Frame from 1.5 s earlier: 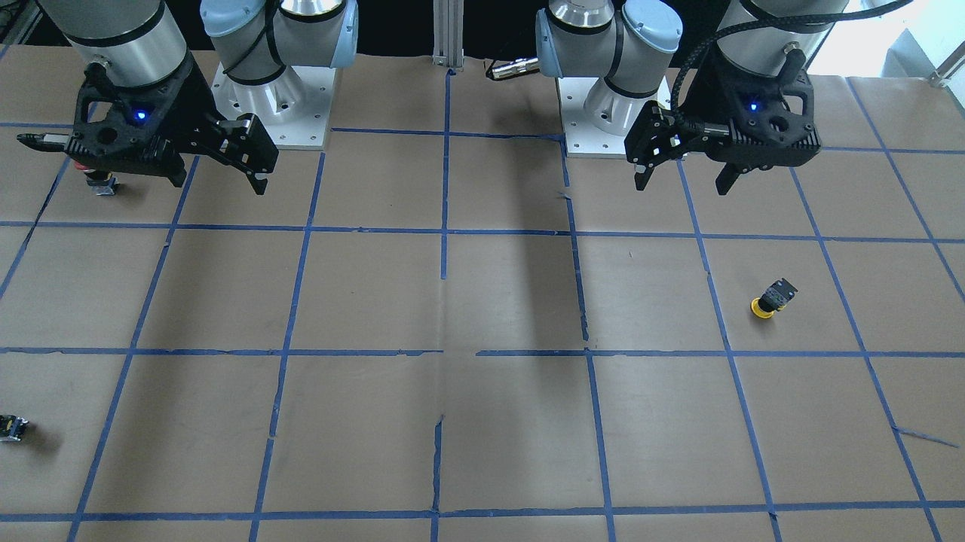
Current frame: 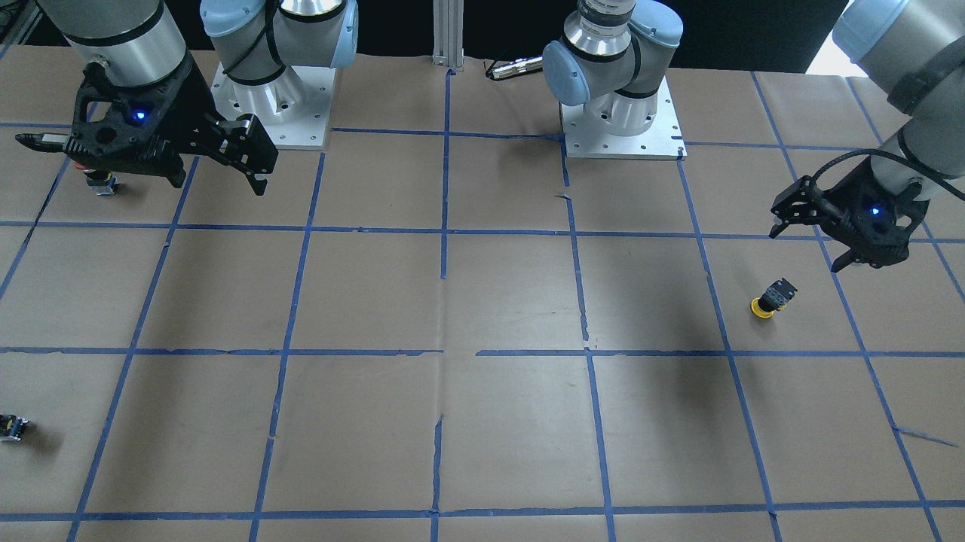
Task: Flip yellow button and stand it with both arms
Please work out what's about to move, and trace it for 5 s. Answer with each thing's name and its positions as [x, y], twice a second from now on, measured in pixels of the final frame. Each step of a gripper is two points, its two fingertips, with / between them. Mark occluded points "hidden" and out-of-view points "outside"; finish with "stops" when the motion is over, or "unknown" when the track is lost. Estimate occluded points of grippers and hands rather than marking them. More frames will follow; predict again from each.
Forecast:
yellow push button with dark body: [774, 298] [774, 298] [774, 298] [774, 298] [774, 299] [771, 300] [714, 270] [650, 235] [534, 168] [496, 150] [457, 131]
robot's left gripper: [831, 279]/[778, 244] [815, 300]/[772, 262] [811, 317]/[771, 279] [801, 313]/[762, 277] [802, 310]/[769, 281] [787, 305]/[770, 289] [760, 285]/[743, 268] [659, 239]/[647, 220] [541, 173]/[538, 147] [474, 142]/[474, 112] [459, 134]/[459, 105]
robot's right gripper: [259, 189]/[184, 181] [259, 189]/[185, 181] [259, 189]/[185, 181] [262, 185]/[188, 178] [267, 182]/[193, 175] [264, 179]/[190, 171] [264, 178]/[190, 170] [264, 177]/[191, 169] [250, 183]/[180, 171] [266, 191]/[222, 168] [310, 161]/[293, 132]

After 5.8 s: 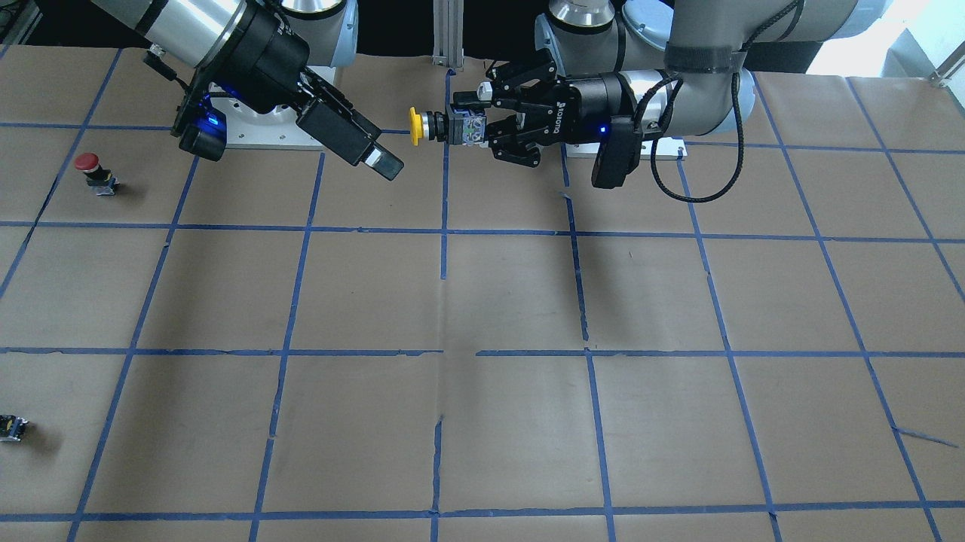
yellow push button with dark body: [448, 126] [448, 126] [447, 126] [447, 125] [446, 124] [426, 132] [368, 160] [300, 188] [216, 217] [133, 246] [90, 264]
robot's left gripper: [452, 131]/[453, 102] [452, 131]/[452, 102] [452, 130]/[452, 101] [452, 130]/[452, 100] [452, 130]/[452, 101] [453, 135]/[454, 97] [464, 149]/[466, 83] [477, 174]/[472, 115] [515, 176]/[496, 122] [594, 186]/[552, 146] [672, 214]/[612, 200]
robot's right gripper: [396, 169]/[377, 138] [426, 160]/[404, 128] [429, 154]/[407, 123] [427, 138]/[408, 111] [428, 133]/[417, 117] [425, 133]/[415, 118] [390, 152]/[382, 137] [263, 200]/[251, 189] [167, 231]/[142, 229] [117, 256]/[88, 264] [93, 256]/[64, 269]

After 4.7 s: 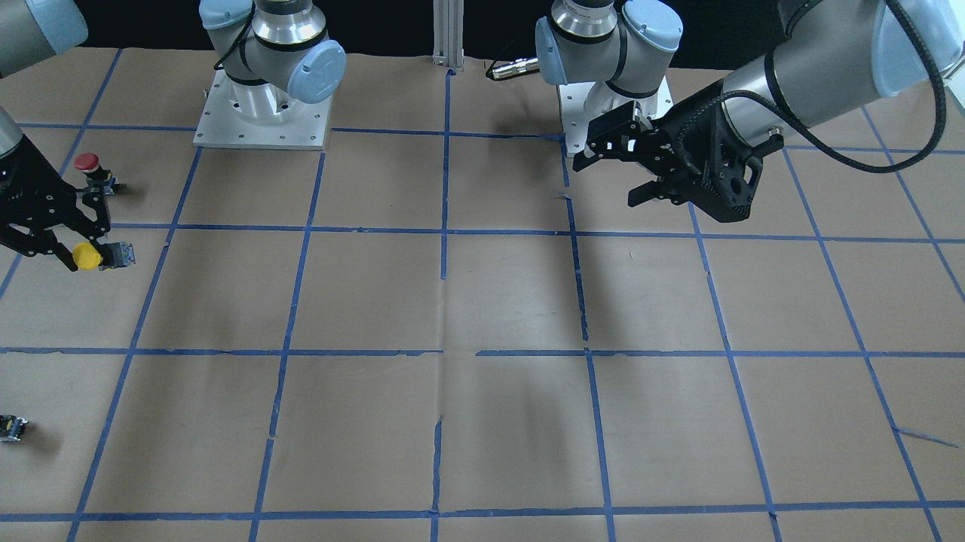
yellow push button with dark body: [104, 256] [83, 269] [62, 282] [50, 288] [44, 292] [53, 295] [60, 292] stops
robot's left gripper: [626, 198]/[576, 166] [685, 217]/[623, 209] [701, 213]/[632, 213] [707, 227]/[636, 229] [706, 227]/[638, 234] [710, 223]/[640, 226] [703, 217]/[633, 215] stops
robot's right gripper: [107, 256]/[77, 265] [86, 260]/[58, 273] [66, 277]/[40, 292] [50, 279]/[24, 294] [49, 284]/[22, 299] [56, 285]/[28, 301] [58, 269]/[7, 298] [17, 256]/outside [20, 236]/outside [82, 199]/[12, 194] [222, 199]/[150, 189]

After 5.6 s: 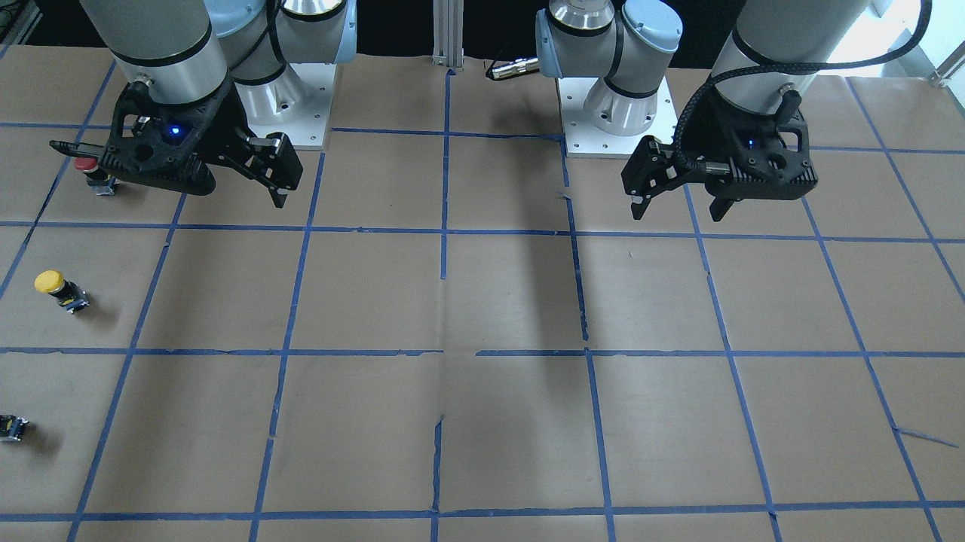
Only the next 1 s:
robot's right gripper: [277, 200]/[202, 186] [253, 168]/[180, 151] [248, 145]/[176, 128]

